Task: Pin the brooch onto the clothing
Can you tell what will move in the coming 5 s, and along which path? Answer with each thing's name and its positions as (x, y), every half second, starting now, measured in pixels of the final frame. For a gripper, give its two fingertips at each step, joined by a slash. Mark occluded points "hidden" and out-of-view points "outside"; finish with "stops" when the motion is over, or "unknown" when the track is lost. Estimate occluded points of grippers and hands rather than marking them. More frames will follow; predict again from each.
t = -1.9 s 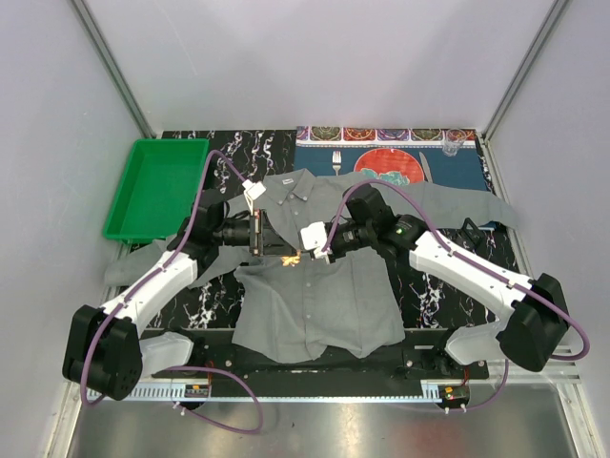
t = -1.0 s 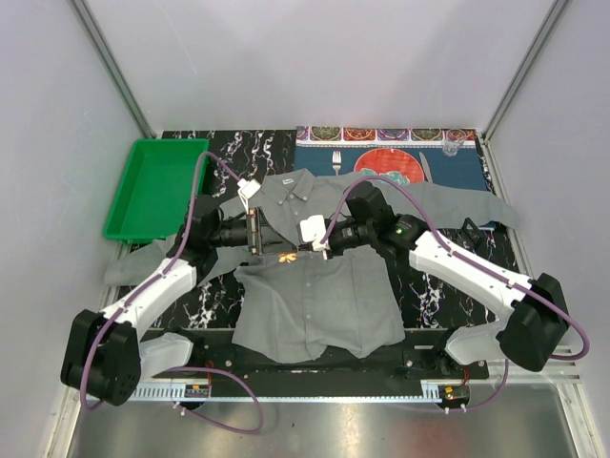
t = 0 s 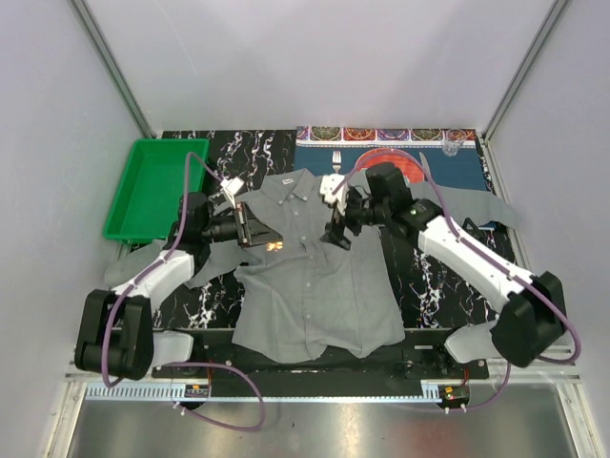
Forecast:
gold leaf brooch: (274, 245) (279, 241) (283, 236) (287, 232) (292, 230) (295, 227) (293, 228) (293, 229) (295, 227) (296, 226) (291, 221)
robot's left gripper: (281, 237)/(282, 236) (273, 228)/(273, 227) (277, 225)/(277, 223) (294, 224)/(295, 223) (301, 220)/(302, 219) (300, 220)/(300, 219) (298, 222)/(298, 221) (298, 223)/(298, 221) (300, 223)/(301, 222) (301, 220)/(301, 219) (295, 215)/(295, 213)
robot's right gripper: (321, 238)/(327, 209) (314, 240)/(319, 235) (315, 259)/(321, 255) (317, 262)/(324, 258) (320, 217)/(331, 217) (312, 222)/(321, 222) (311, 230)/(317, 230) (315, 230)/(315, 230) (316, 224)/(316, 224) (319, 221)/(319, 221) (315, 220)/(322, 221)

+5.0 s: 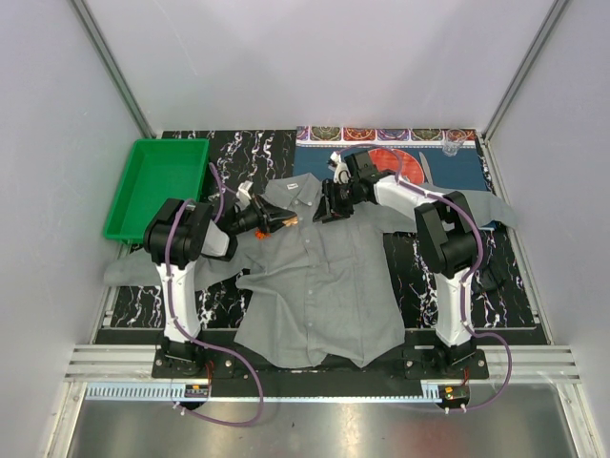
gold leaf brooch: (291, 221) (286, 223) (291, 224) (296, 225) (297, 227) (295, 228) (296, 227) (294, 228) (298, 231) stops
robot's left gripper: (295, 215)/(295, 213) (291, 216)/(291, 215) (295, 218)/(295, 217) (303, 219)/(303, 217) (303, 220)/(303, 218) (300, 219)/(300, 218) (301, 214)/(302, 214) (300, 225)/(300, 226) (307, 224)/(307, 225) stops

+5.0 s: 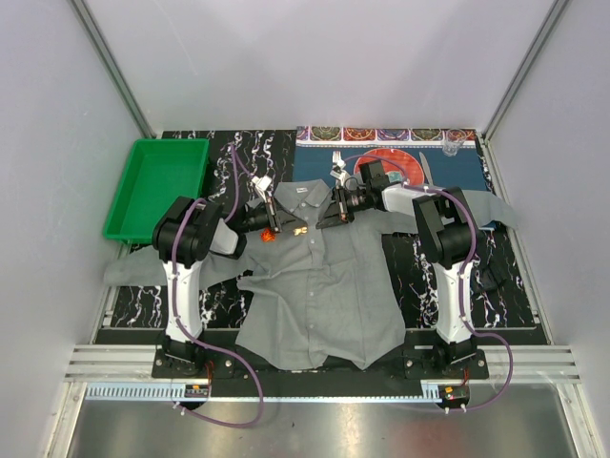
gold leaf brooch: (300, 230) (302, 230) (305, 230) (306, 232) (308, 231) (311, 231) stops
robot's left gripper: (306, 222)/(307, 222) (308, 223)/(308, 222) (311, 222)/(311, 222) (313, 224)/(313, 224) (317, 222)/(317, 222) stops
robot's right gripper: (318, 226)/(318, 226) (317, 226)/(317, 226) (318, 227)/(318, 227) (319, 227)/(319, 227) (321, 226)/(321, 226) (322, 227)/(322, 227) (323, 227)/(323, 227) (323, 222)/(327, 224) (328, 226)/(334, 227) (329, 242)/(330, 242) (332, 246)/(332, 246)

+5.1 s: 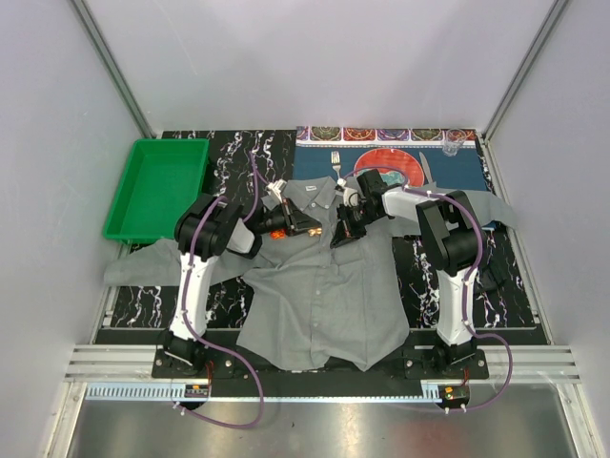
robot's right gripper: (332, 246)/(332, 246) (332, 246)/(332, 246) (332, 247)/(332, 247) (332, 246)/(333, 246) (332, 214)/(336, 213) (323, 225)/(328, 223) (322, 225)/(330, 223) (323, 216)/(328, 216) (323, 222)/(324, 221) stops

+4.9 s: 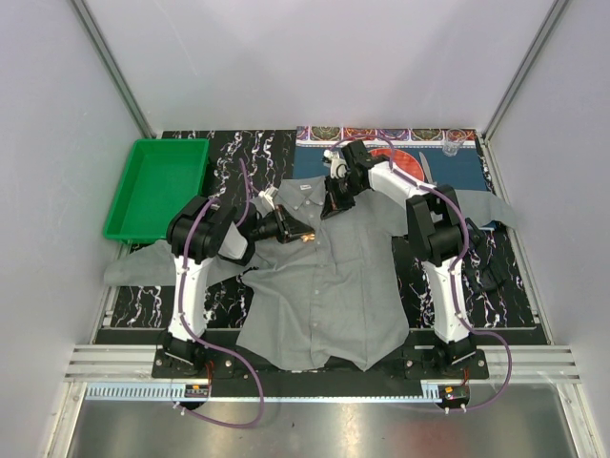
gold leaf brooch: (308, 237) (308, 234) (306, 227) (306, 226) stops
robot's left gripper: (313, 229)/(313, 229) (314, 225)/(314, 225) (312, 220)/(313, 220) (313, 216)/(313, 216) stops

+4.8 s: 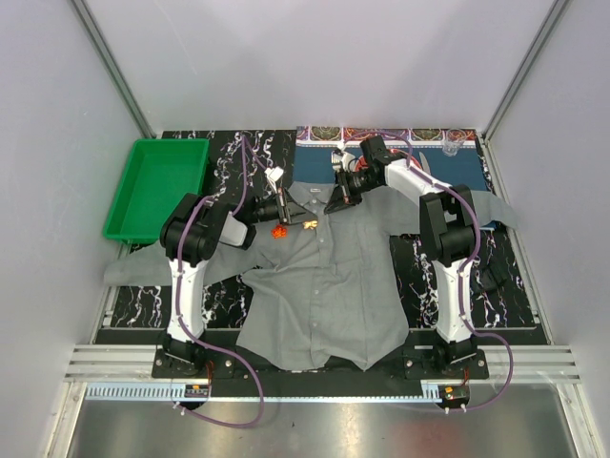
robot's right gripper: (325, 212)/(325, 212) (325, 213)/(325, 213) (325, 213)/(325, 213) (326, 214)/(326, 214) (321, 215)/(321, 215) (322, 215)/(322, 215) (322, 215)/(322, 215) (323, 215)/(323, 215) (323, 215)/(324, 215) (328, 209)/(334, 210) (335, 208)/(341, 210)

